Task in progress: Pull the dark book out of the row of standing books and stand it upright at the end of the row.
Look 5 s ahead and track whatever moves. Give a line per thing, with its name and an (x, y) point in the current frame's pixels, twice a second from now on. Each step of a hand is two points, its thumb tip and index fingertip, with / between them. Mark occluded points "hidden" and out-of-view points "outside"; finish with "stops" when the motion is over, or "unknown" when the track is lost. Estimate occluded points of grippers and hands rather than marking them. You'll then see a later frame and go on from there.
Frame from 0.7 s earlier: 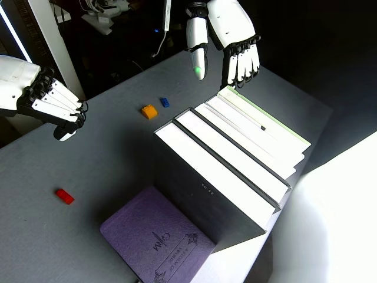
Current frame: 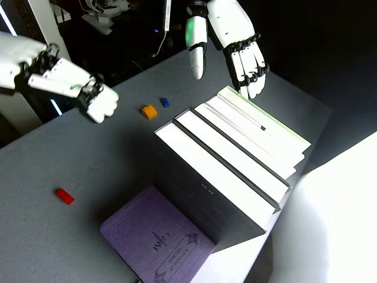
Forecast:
dark hardcover book: (220, 174) (220, 174) (220, 174) (220, 174) (220, 174) (219, 171) (207, 155) (190, 138) (181, 142) (174, 151) (170, 158)
left robot hand: (93, 114)/(115, 98) (100, 70)/(138, 74) (110, 34)/(162, 58) (134, 66)/(186, 96) (147, 96)/(200, 124) (143, 93)/(197, 119) (122, 73)/(177, 100) (104, 59)/(156, 85) (107, 84)/(144, 95) (115, 118)/(134, 110) (108, 117)/(124, 106)

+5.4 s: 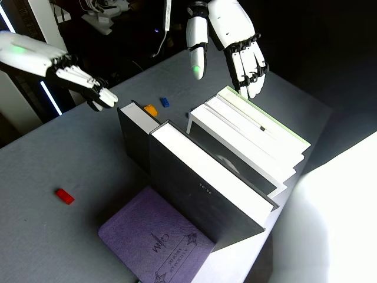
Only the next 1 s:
left robot hand: (99, 110)/(116, 100) (55, 113)/(90, 109) (16, 124)/(67, 112)
right robot hand: (198, 78)/(244, 98) (199, 79)/(234, 92) (199, 80)/(222, 89)

